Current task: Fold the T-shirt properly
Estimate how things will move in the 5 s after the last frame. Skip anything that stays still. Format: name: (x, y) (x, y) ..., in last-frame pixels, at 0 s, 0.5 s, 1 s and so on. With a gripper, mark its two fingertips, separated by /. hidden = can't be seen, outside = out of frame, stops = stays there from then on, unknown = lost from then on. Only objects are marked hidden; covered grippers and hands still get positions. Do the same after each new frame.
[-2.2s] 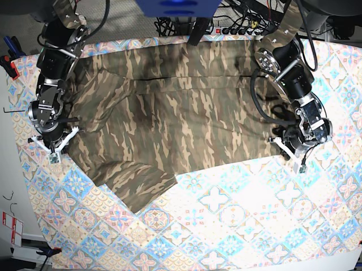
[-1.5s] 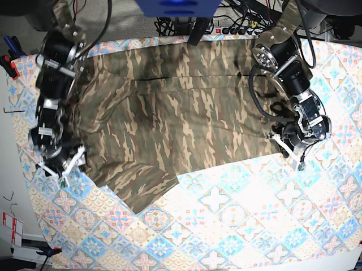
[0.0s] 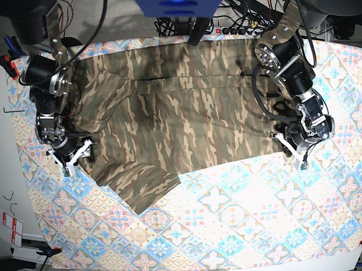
camouflage T-shirt: (173, 113) (173, 113) (173, 111) (172, 103) (172, 98) stops
robot's left gripper: (285, 143)/(285, 143) (285, 142)/(284, 142) (288, 147)/(288, 147) (294, 141)/(293, 141) (309, 122)/(308, 122) stops
robot's right gripper: (95, 150)/(82, 153) (94, 151)/(93, 151) (77, 146)/(76, 147) (61, 139)/(60, 139) (30, 132)/(29, 132) (46, 127)/(36, 130) (78, 159)/(60, 167) (119, 153)/(102, 161) (143, 147)/(128, 156) (139, 148)/(130, 153) (119, 153)/(105, 159)

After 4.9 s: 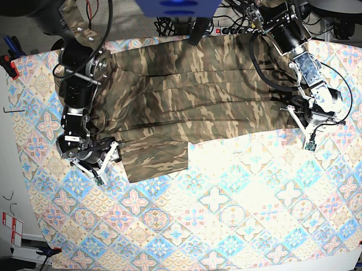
robot's right gripper: (117, 153)/(104, 158) (127, 149)/(114, 154) (144, 145)/(133, 151) (121, 163)/(120, 164) (90, 159)/(88, 160) (54, 117)/(53, 118) (71, 112)/(63, 116) (126, 113)/(110, 129) (131, 102)/(118, 119) (127, 111)/(121, 120) (119, 118)/(118, 119)

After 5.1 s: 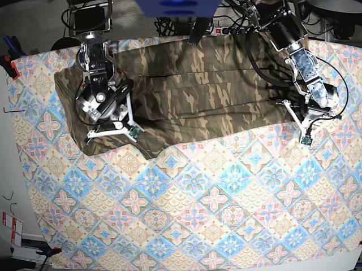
camouflage T-shirt: (174, 91) (175, 86) (175, 81) (177, 78) (180, 76) (184, 75) stops
robot's left gripper: (303, 116)/(302, 115) (301, 115)/(300, 114) (306, 94)/(305, 94) (302, 71)/(301, 71) (308, 62)/(307, 62) (318, 64)/(301, 55) (318, 63)/(301, 54) (306, 71)/(289, 61) (301, 74)/(283, 66) (325, 53)/(307, 49) (324, 55)/(299, 51)
robot's right gripper: (113, 120)/(112, 121) (97, 106)/(97, 107) (86, 86)/(85, 86) (82, 75)/(80, 77) (85, 69)/(74, 79) (83, 68)/(68, 81) (83, 73)/(68, 86) (83, 78)/(69, 90) (85, 79)/(70, 92) (91, 86)/(77, 99) (93, 85)/(78, 98)

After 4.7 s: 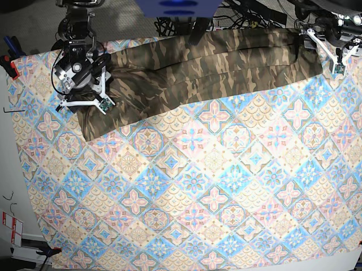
camouflage T-shirt: (184, 75) (184, 75) (184, 75) (184, 75) (184, 75) (183, 75) (183, 75) (181, 87) (178, 98) (173, 104) (152, 100)
robot's left gripper: (334, 49)/(309, 45) (321, 50)/(299, 49) (335, 53)/(313, 51) (331, 47)/(309, 45) (305, 45)/(284, 43) (299, 46)/(290, 45) (289, 48)/(286, 47) (262, 63)/(259, 62) (281, 97)/(278, 96) (282, 128)/(279, 127) (212, 121)/(210, 118)

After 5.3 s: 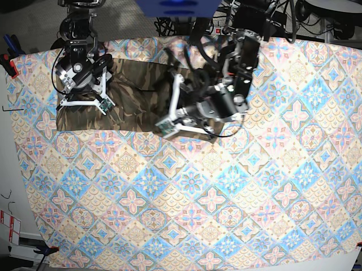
camouflage T-shirt: (140, 98) (138, 98) (138, 98) (138, 98) (138, 98) (138, 98) (139, 99) (140, 98) (140, 97) (133, 100) (121, 104)
robot's left gripper: (168, 110)/(166, 107) (145, 101)/(144, 97) (137, 107)/(131, 84) (185, 129)/(174, 113) (218, 107)/(207, 93) (218, 106)/(207, 92) (223, 105)/(212, 92) (225, 99)/(215, 86) (225, 96)/(214, 84) (195, 91)/(186, 79) (184, 97)/(175, 85)
robot's right gripper: (93, 86)/(79, 99) (94, 85)/(79, 98) (84, 84)/(68, 96) (78, 89)/(61, 98) (82, 97)/(59, 107) (69, 86)/(46, 87) (80, 90)/(60, 89) (88, 85)/(74, 88) (90, 85)/(88, 86) (68, 104)/(67, 104) (55, 109)/(54, 109)

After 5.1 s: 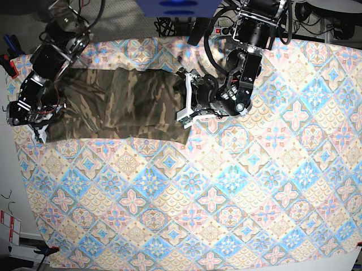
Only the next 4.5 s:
camouflage T-shirt: (119, 104) (114, 111) (111, 114) (108, 114) (109, 114) (110, 115) (110, 117) stops
robot's left gripper: (184, 97)/(174, 85) (175, 104)/(165, 92) (165, 105)/(155, 94) (169, 101)/(159, 90) (170, 101)/(160, 90) (187, 105)/(178, 93) stops
robot's right gripper: (49, 104)/(48, 104) (46, 125)/(44, 126) (69, 127)/(67, 128) (56, 110)/(50, 112) (37, 119)/(13, 119) (62, 116)/(42, 113) (48, 122)/(28, 118) (54, 125)/(35, 119) (55, 111)/(36, 107) (60, 110)/(50, 109)

